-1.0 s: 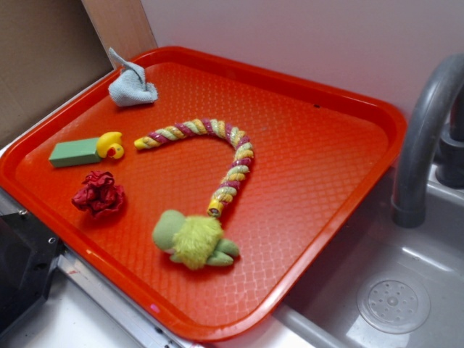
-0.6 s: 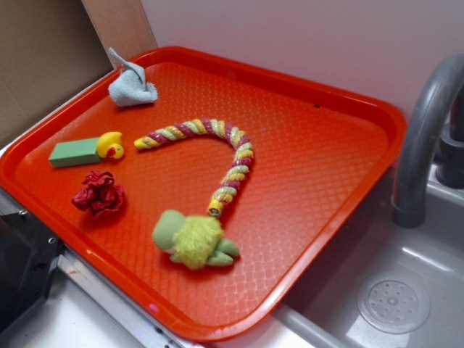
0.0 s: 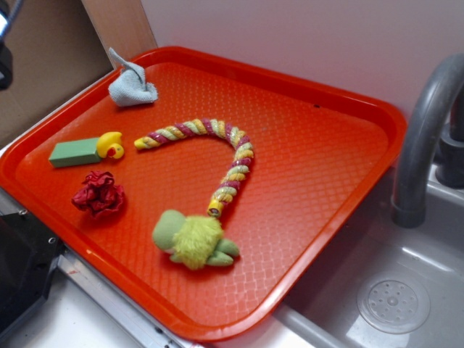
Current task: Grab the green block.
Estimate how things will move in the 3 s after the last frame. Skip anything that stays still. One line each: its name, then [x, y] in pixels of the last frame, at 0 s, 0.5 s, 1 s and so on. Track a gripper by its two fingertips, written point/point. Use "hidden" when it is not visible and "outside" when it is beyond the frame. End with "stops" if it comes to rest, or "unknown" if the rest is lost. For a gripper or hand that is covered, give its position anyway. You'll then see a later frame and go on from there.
green block: [75, 152] [75, 152] [75, 152] [75, 152] [82, 147] [83, 144] [78, 133]
yellow rubber duck: [109, 146] [109, 146] [109, 146] [109, 146] [111, 147] [115, 146] [120, 146]
robot's right gripper: [3, 16]/[12, 55] [55, 48]/[50, 88] [83, 86]/[73, 122] [86, 117]/[74, 152] [99, 136]/[87, 167] [102, 142]/[91, 167] [83, 84]/[89, 109]

